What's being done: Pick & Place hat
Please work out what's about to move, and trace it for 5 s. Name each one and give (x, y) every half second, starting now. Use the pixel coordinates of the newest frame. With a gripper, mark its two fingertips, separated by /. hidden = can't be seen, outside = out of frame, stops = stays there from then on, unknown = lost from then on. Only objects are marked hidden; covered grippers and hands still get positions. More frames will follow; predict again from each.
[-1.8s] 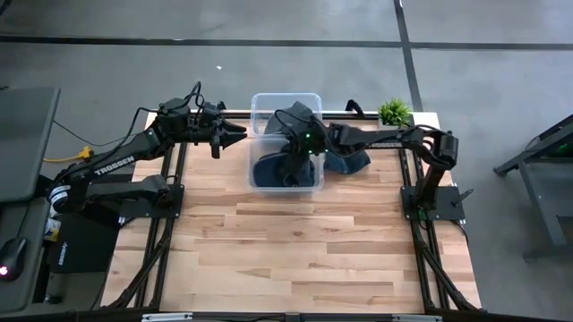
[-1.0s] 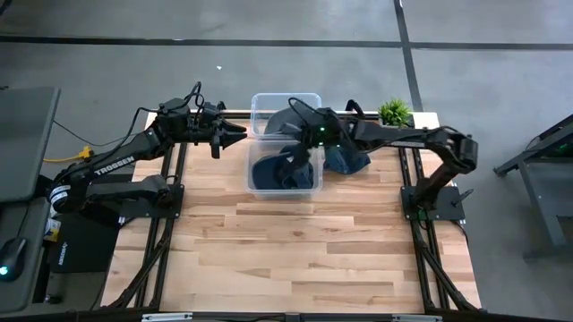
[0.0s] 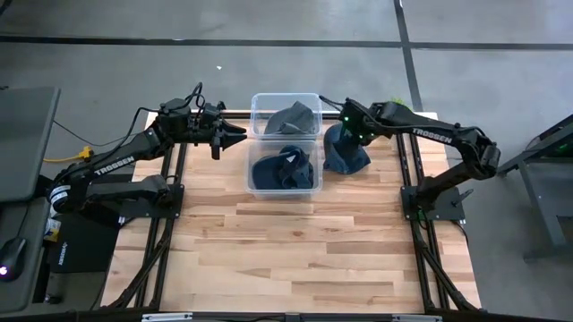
blue denim cap: (346, 150) (346, 150) (346, 150) (346, 150) (343, 149) (344, 150) (345, 147) (336, 141) (326, 135) (327, 132) (324, 137)
robot's left gripper: (246, 132)/(247, 137) (246, 132)/(247, 137) (246, 131)/(247, 136) (246, 133)/(247, 138) (246, 133)/(247, 138) (246, 133)/(247, 138) (246, 136)/(247, 141) (246, 135)/(247, 140) (247, 128)/(247, 134) (243, 117)/(241, 126) (256, 118)/(254, 127)
robot's right gripper: (346, 146)/(354, 140) (353, 150)/(362, 139) (356, 160)/(367, 152) (353, 158)/(365, 152) (355, 162)/(364, 159) (362, 162)/(362, 162) (365, 161)/(365, 161) (370, 154)/(370, 154) (347, 153)/(347, 153) (347, 152)/(347, 152) (341, 171)/(341, 171)

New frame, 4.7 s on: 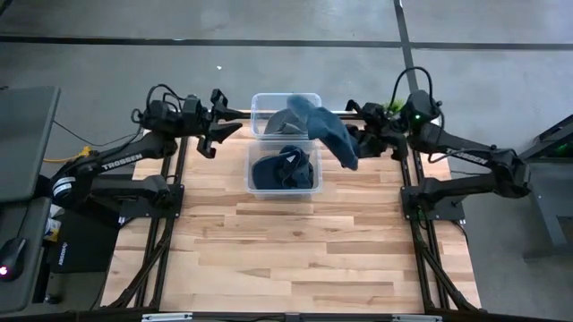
blue denim cap: (328, 131) (322, 140) (317, 150) (319, 155) (322, 159) (327, 158) (332, 152) (336, 147) (331, 145) (326, 142) (317, 138)
robot's left gripper: (243, 115)/(241, 124) (258, 117)/(257, 126) (268, 118)/(265, 127) (287, 120)/(284, 129) (292, 128)/(289, 137) (291, 134)/(287, 143) (292, 129)/(288, 138) (295, 119)/(290, 134) stops
robot's right gripper: (346, 157)/(346, 157) (341, 174)/(341, 174) (341, 175)/(341, 175) (346, 177)/(345, 177) (349, 179)/(348, 179) (356, 179)/(356, 179) (358, 169)/(358, 169) (358, 169)/(358, 169) (356, 168)/(355, 168) (346, 167)/(346, 167) (333, 160)/(332, 160)

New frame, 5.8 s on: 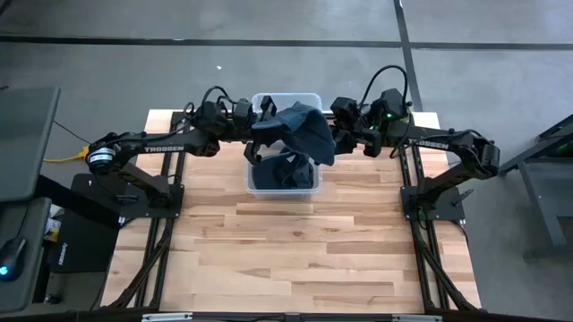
blue denim cap: (303, 131) (303, 131) (303, 131) (297, 112) (288, 90) (281, 78) (281, 108) (280, 138) (280, 154) (281, 160) (281, 165)
robot's left gripper: (294, 125)/(293, 127) (293, 127)/(293, 127) (293, 127)/(293, 128) (293, 111)/(293, 111) (283, 82)/(283, 83) (276, 84)/(276, 84) (273, 114)/(273, 114) (271, 146)/(271, 146) (267, 167)/(267, 167) (268, 168)/(272, 168) (262, 159)/(271, 159)
robot's right gripper: (319, 155)/(319, 155) (319, 155)/(318, 154) (322, 157)/(318, 156) (326, 148)/(315, 144) (329, 136)/(316, 131) (329, 120)/(319, 115) (332, 111)/(322, 106) (332, 110)/(322, 105) (333, 112)/(323, 107) (333, 113)/(323, 108) (328, 124)/(318, 118)

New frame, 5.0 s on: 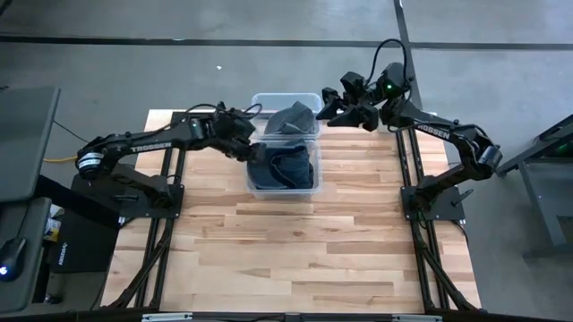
blue denim cap: (281, 165) (280, 166) (279, 166) (278, 166) (281, 166) (283, 167) (289, 170) stops
robot's left gripper: (262, 159)/(271, 159) (254, 139)/(261, 141) (252, 134)/(258, 139) (239, 111)/(246, 120) (223, 96)/(231, 104) (223, 96)/(231, 103) (223, 96)/(231, 104) (223, 96)/(231, 104) (224, 97)/(232, 104) (226, 100)/(233, 108) (219, 109)/(225, 117)
robot's right gripper: (328, 124)/(318, 118) (308, 130)/(303, 124) (288, 144)/(288, 144) (263, 151)/(263, 151) (259, 143)/(259, 143) (266, 153)/(266, 153) (267, 157)/(267, 157) (267, 148)/(267, 148) (269, 142)/(269, 142) (281, 139)/(281, 139) (301, 140)/(301, 140)

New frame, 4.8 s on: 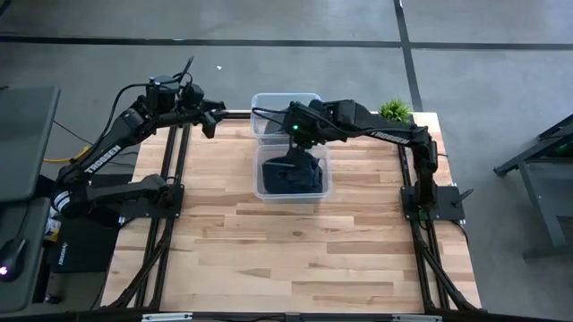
robot's left gripper: (222, 104)/(229, 112) (213, 119)/(219, 127) (218, 133)/(222, 139) (232, 148)/(234, 155) (234, 153)/(235, 161) (231, 153)/(231, 158) (226, 153)/(226, 158) (223, 156)/(224, 161) (225, 161)/(226, 167) (224, 159)/(226, 167) (226, 166)/(225, 178)
robot's right gripper: (296, 137)/(296, 137) (299, 147)/(299, 147) (309, 153)/(309, 153) (329, 157)/(329, 157) (332, 163)/(332, 163) (341, 155)/(341, 155) (355, 154)/(355, 154) (358, 154)/(358, 154) (355, 159)/(355, 159) (353, 163)/(353, 163) (352, 167)/(352, 167)

